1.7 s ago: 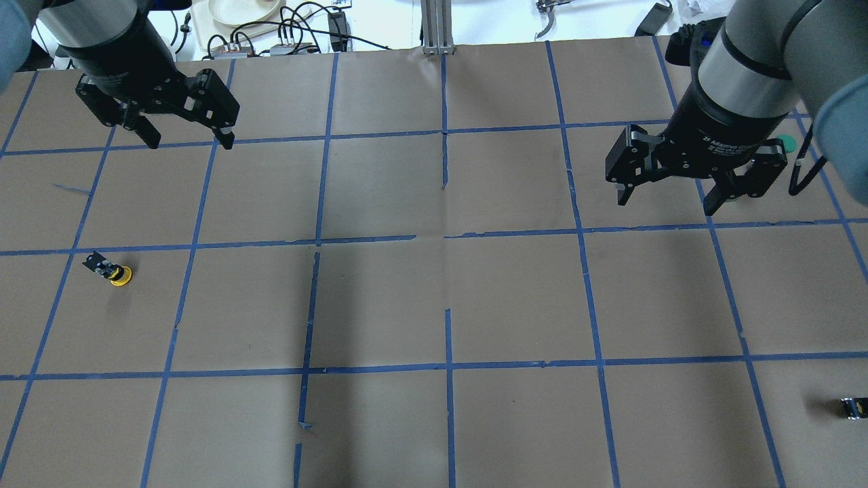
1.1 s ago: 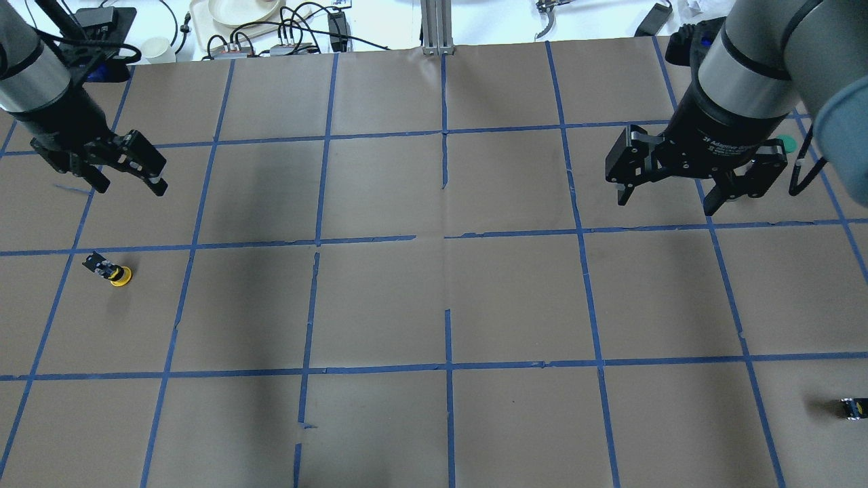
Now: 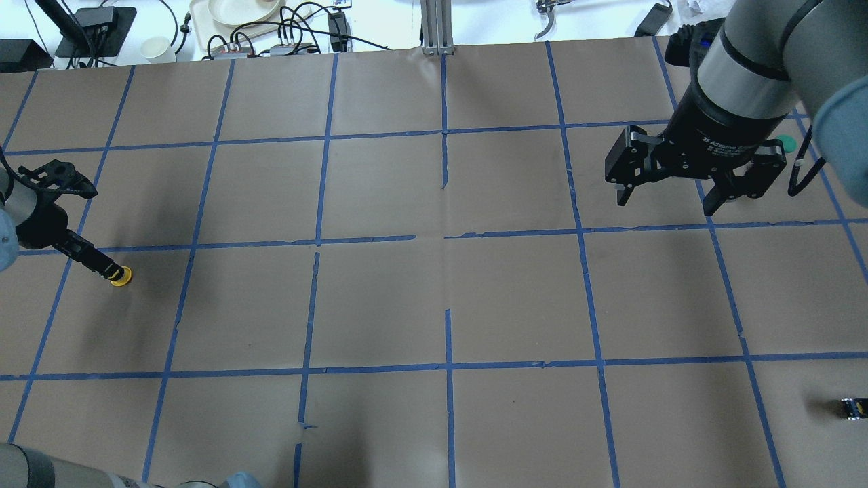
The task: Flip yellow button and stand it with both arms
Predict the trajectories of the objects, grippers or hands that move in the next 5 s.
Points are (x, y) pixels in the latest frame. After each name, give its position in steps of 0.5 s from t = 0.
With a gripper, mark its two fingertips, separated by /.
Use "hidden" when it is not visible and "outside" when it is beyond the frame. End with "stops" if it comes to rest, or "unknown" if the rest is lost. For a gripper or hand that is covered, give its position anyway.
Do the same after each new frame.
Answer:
yellow push button: (108, 270) (108, 270) (106, 264) (133, 241) (233, 206) (345, 156) (437, 113) (465, 90) (469, 76) stops
robot's left gripper: (83, 245)/(116, 266) (90, 249)/(120, 271) (99, 252)/(113, 264) (121, 226)/(134, 237) (219, 198)/(232, 200) (339, 156)/(349, 144) (436, 121)/(440, 95) (459, 93)/(457, 62) stops
robot's right gripper: (625, 200)/(704, 210) (625, 200)/(703, 210) (625, 201)/(703, 211) (624, 203)/(703, 213) (622, 196)/(699, 209) (596, 152)/(656, 194) (562, 85)/(596, 154) (547, 37)/(568, 119) (530, 12)/(544, 103) (501, 29)/(517, 118) (497, 34)/(511, 116)

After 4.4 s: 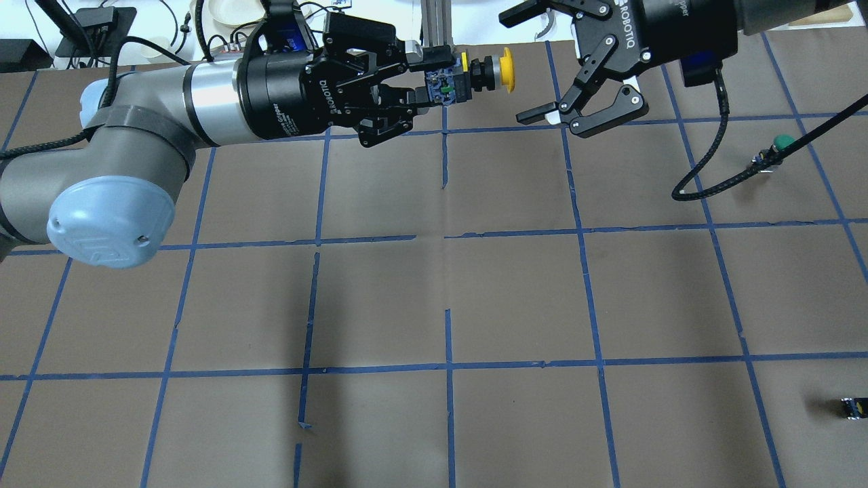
yellow push button: (469, 76) (469, 76) (469, 75) (469, 75) (472, 70) (538, 78) (582, 131) (662, 185) (727, 210) (778, 232) (809, 248)
robot's left gripper: (459, 90)/(457, 58) (459, 91)/(457, 59) (460, 91)/(457, 59) (459, 93)/(457, 60) (452, 108)/(448, 46) (434, 125)/(442, 69) (378, 143)/(407, 113) (252, 153)/(309, 144) (184, 149)/(252, 149) (188, 144)/(256, 142) (192, 142)/(260, 138)
robot's right gripper: (502, 28)/(518, 117) (498, 33)/(512, 117) (492, 54)/(499, 98) (493, 55)/(499, 94) (498, 51)/(504, 91) (559, 49)/(566, 87) (597, 106)/(612, 135) (659, 158)/(683, 171) (718, 189)/(740, 188) (783, 221)/(797, 209) (812, 249)/(817, 231)

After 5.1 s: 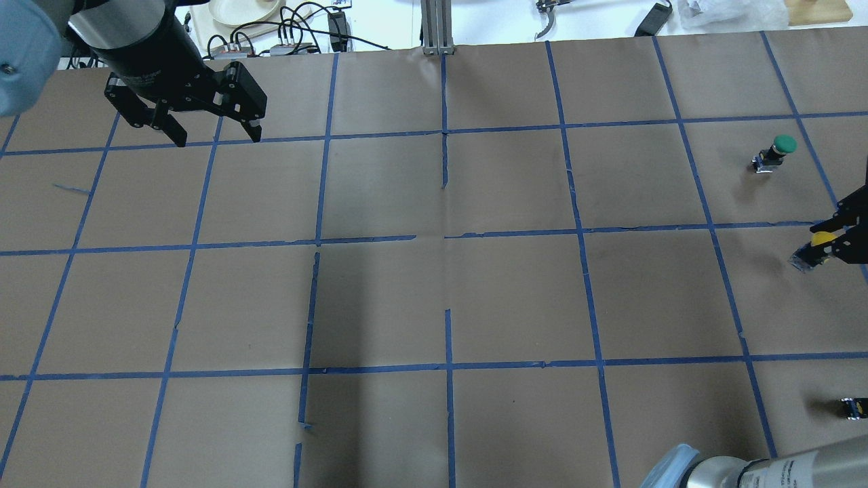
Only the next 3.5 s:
robot's right gripper: (815, 252)/(818, 233) (814, 258)/(814, 238) (812, 263)/(811, 239) (830, 264)/(834, 222) (839, 244)/(864, 209) (746, 220)/(806, 211) (648, 213)/(723, 222) (627, 213)/(707, 225)

